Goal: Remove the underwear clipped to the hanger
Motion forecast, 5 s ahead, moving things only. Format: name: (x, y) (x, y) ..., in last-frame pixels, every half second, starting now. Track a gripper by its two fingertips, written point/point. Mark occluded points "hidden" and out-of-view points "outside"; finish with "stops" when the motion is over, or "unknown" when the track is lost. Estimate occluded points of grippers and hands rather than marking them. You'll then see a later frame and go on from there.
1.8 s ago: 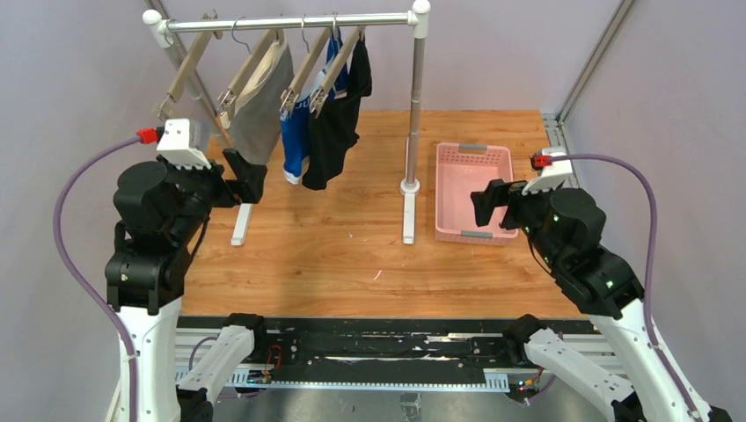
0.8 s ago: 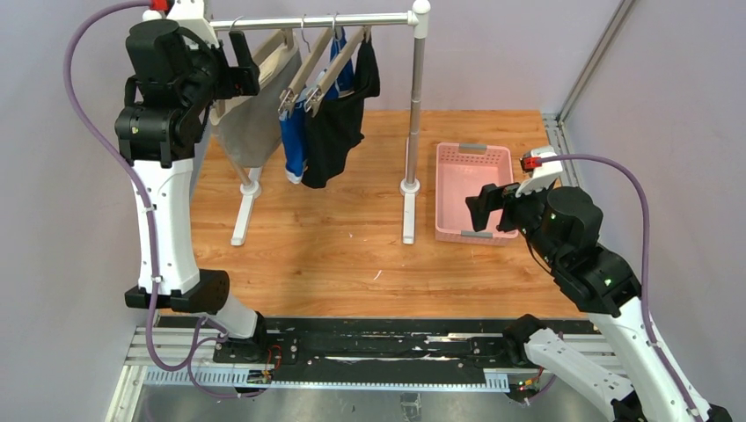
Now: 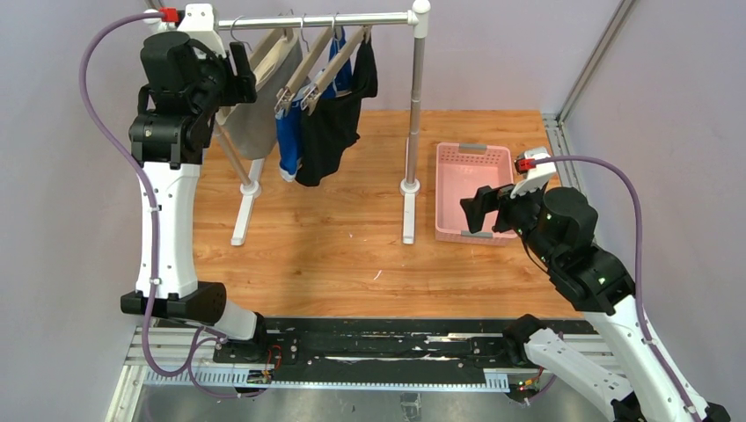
grey underwear with cream waistband: (259, 100) (258, 105) (262, 101) (261, 100) (258, 105) (275, 191) (302, 251) (334, 251) (356, 250) (359, 246) (334, 251)
beige clip hanger: (251, 64) (250, 66) (246, 63) (244, 63) (240, 69) (265, 164) (296, 226) (327, 224) (348, 222) (351, 217) (353, 210)
robot's left gripper: (220, 76)/(252, 76) (226, 68)/(252, 67) (239, 74)/(247, 74) (245, 72)/(247, 72) (235, 86)/(236, 86) (249, 179)/(251, 179) (293, 247)/(294, 248) (316, 236)/(317, 237) (326, 230)/(326, 231) (326, 227)/(326, 228) (328, 223)/(328, 224)
robot's right gripper: (462, 199)/(501, 187) (461, 201)/(500, 188) (460, 201)/(499, 188) (460, 204)/(498, 190) (456, 204)/(494, 191) (444, 198)/(481, 185) (429, 200)/(462, 180) (417, 209)/(428, 177) (410, 202)/(408, 169) (400, 210)/(395, 181) (396, 198)/(396, 193)

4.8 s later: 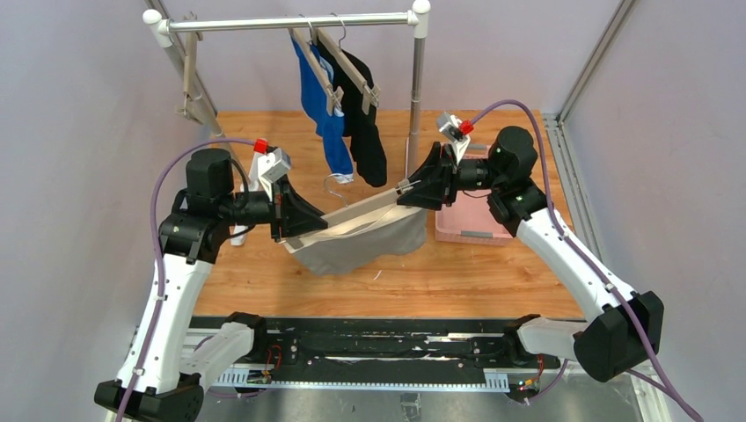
grey underwear with cream waistband: (361, 240) (284, 272) (358, 243) (321, 249) (360, 238) (351, 234) (355, 237) (373, 237) (375, 258) (374, 267) (373, 272)
beige clip hanger: (353, 211) (353, 207) (357, 173) (362, 161) (371, 154) (371, 159) (372, 164) (375, 164) stops
blue underwear with white lettering: (323, 107) (320, 109) (323, 107) (318, 107) (318, 105) (313, 105) (311, 108) (309, 108) (309, 106) stops
robot's left gripper: (327, 222)/(328, 223) (328, 220)/(329, 221) (334, 190)/(335, 191) (341, 182)/(341, 183) (351, 176)/(351, 177) (350, 178)/(353, 186) (340, 187)/(351, 211) (346, 200)/(350, 207) (345, 198)/(351, 210) (343, 189)/(349, 201) (349, 200)/(349, 200)
robot's right gripper: (397, 199)/(396, 192) (396, 202)/(396, 178) (382, 196)/(387, 174) (374, 154)/(377, 139) (372, 136)/(372, 134) (371, 143)/(372, 140) (373, 145)/(374, 142) (378, 147)/(378, 144) (378, 148)/(378, 145) (376, 154)/(376, 151) (370, 156)/(370, 153)

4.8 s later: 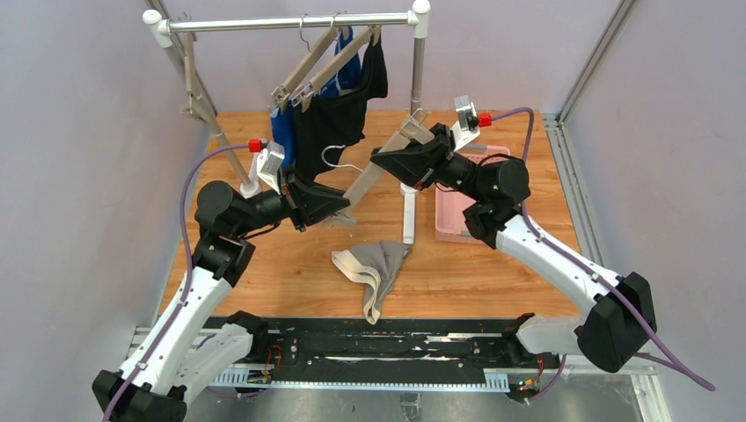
grey underwear with cream waistband: (373, 272) (373, 272) (373, 272) (373, 272) (373, 272) (373, 270) (382, 252) (413, 221) (442, 208) (464, 205) (466, 207)
beige clip hanger: (378, 169) (374, 170) (365, 164) (301, 156) (233, 153) (229, 137) (239, 104) (240, 78) (234, 66) (230, 58) (229, 62)
robot's left gripper: (348, 197)/(348, 198) (351, 203)/(352, 203) (343, 201)/(343, 202) (281, 206)/(282, 207) (211, 203)/(213, 203) (237, 169)/(238, 170) (232, 126)/(233, 126) (237, 99)/(238, 99) (225, 88)/(226, 88) (225, 80)/(228, 80) (199, 78)/(213, 77)
robot's right gripper: (371, 156)/(371, 153) (366, 154)/(366, 150) (362, 177)/(362, 154) (354, 233)/(366, 209) (356, 284)/(367, 257) (371, 288)/(379, 271) (384, 255)/(385, 253) (466, 173)/(468, 172) (495, 174)/(497, 174) (463, 192)/(487, 186) (463, 187)/(491, 181)

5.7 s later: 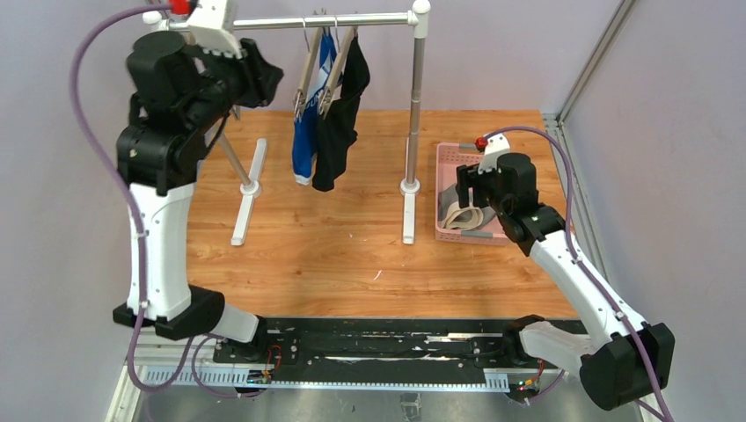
blue underwear with white lettering: (311, 113) (311, 113) (312, 110) (313, 97) (305, 98) (289, 117) (280, 168) (303, 240) (343, 262) (354, 256) (359, 251)
beige clip hanger: (309, 68) (309, 68) (310, 65) (311, 56) (300, 59) (280, 81) (276, 133) (303, 202) (338, 229) (351, 226) (355, 222)
robot's left gripper: (262, 67)/(280, 70) (290, 68)/(307, 71) (296, 70)/(310, 73) (306, 79)/(308, 79) (294, 77)/(295, 77) (275, 116)/(276, 116) (266, 145)/(268, 145) (292, 229)/(293, 229) (318, 253)/(319, 253) (329, 244)/(330, 245) (331, 239)/(331, 240)
robot's right gripper: (458, 186)/(485, 179) (455, 190)/(482, 182) (455, 191)/(480, 182) (455, 192)/(481, 183) (454, 196)/(479, 187) (454, 196)/(478, 187) (450, 198)/(475, 188) (437, 197)/(461, 184) (410, 199)/(427, 177) (400, 204)/(403, 177) (402, 205)/(403, 179)

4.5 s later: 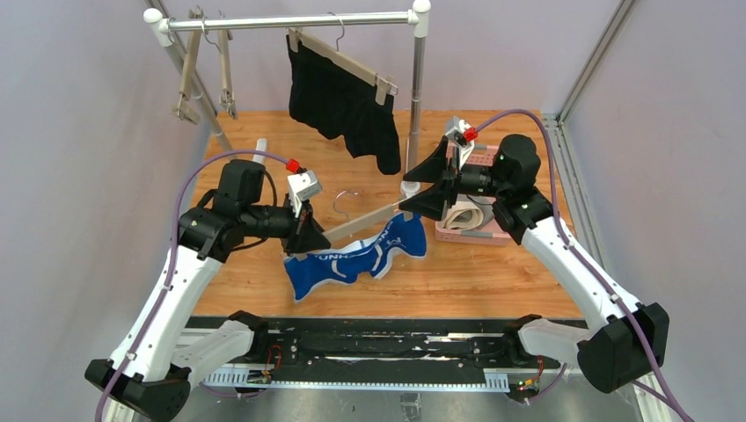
blue underwear with white lettering: (354, 255) (359, 250) (339, 261) (307, 279) (339, 265) (345, 263) (359, 262) (373, 261) (373, 247) (384, 248) (384, 265)
beige clip hanger: (352, 226) (355, 221) (356, 212) (356, 199) (362, 179) (370, 173) (385, 169) (390, 165) (390, 163) (403, 162) (407, 162)
robot's left gripper: (330, 243)/(331, 244) (331, 239)/(331, 240) (332, 237)/(332, 238) (333, 225)/(334, 226) (343, 205)/(343, 206) (357, 200)/(357, 201) (367, 200)/(367, 201) (375, 198)/(375, 199) (374, 192)/(377, 201) (365, 200)/(371, 215) (365, 202)/(369, 216)
robot's right gripper: (400, 205)/(403, 178) (402, 205)/(403, 179) (400, 196)/(400, 187) (401, 197)/(402, 178) (405, 201)/(412, 178) (386, 193)/(391, 170) (380, 183)/(386, 156) (378, 161)/(381, 146) (377, 158)/(377, 154) (389, 158)/(390, 154) (387, 159)/(388, 155)

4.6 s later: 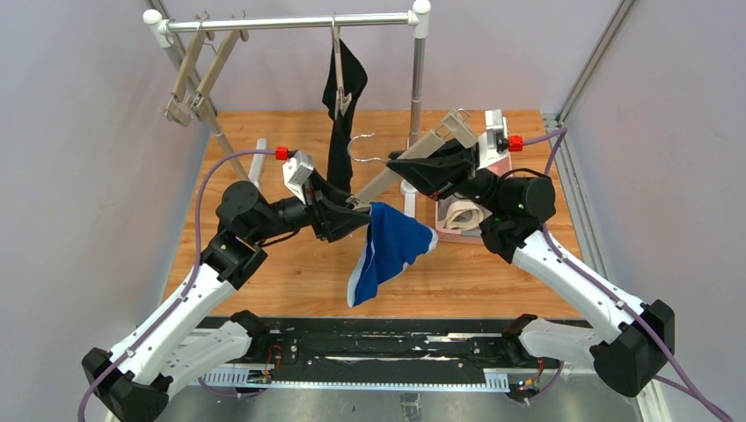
blue underwear with white lettering: (387, 248) (383, 271) (383, 285) (387, 288) (387, 288) (387, 288) (387, 288) (385, 289) (383, 286) (419, 237) (468, 184)
beige clip hanger: (407, 162) (408, 162) (407, 162) (404, 161) (398, 159) (343, 171) (277, 187) (257, 182) (259, 156) (258, 94) (264, 67)
robot's left gripper: (366, 202)/(372, 217) (366, 205)/(368, 213) (366, 201)/(370, 215) (373, 189)/(376, 202) (378, 196)/(378, 197) (336, 197)/(337, 197) (266, 226)/(267, 226) (241, 218)/(242, 218) (257, 181)/(258, 181) (249, 123)/(251, 123) (260, 94)/(261, 94)
robot's right gripper: (389, 158)/(390, 154) (387, 159)/(388, 155) (388, 159)/(388, 155) (384, 158)/(385, 155) (383, 160)/(383, 157) (381, 196)/(394, 173) (375, 282)/(387, 257) (375, 307)/(384, 285) (379, 290)/(380, 289) (413, 210)/(414, 209) (486, 148)/(487, 148)

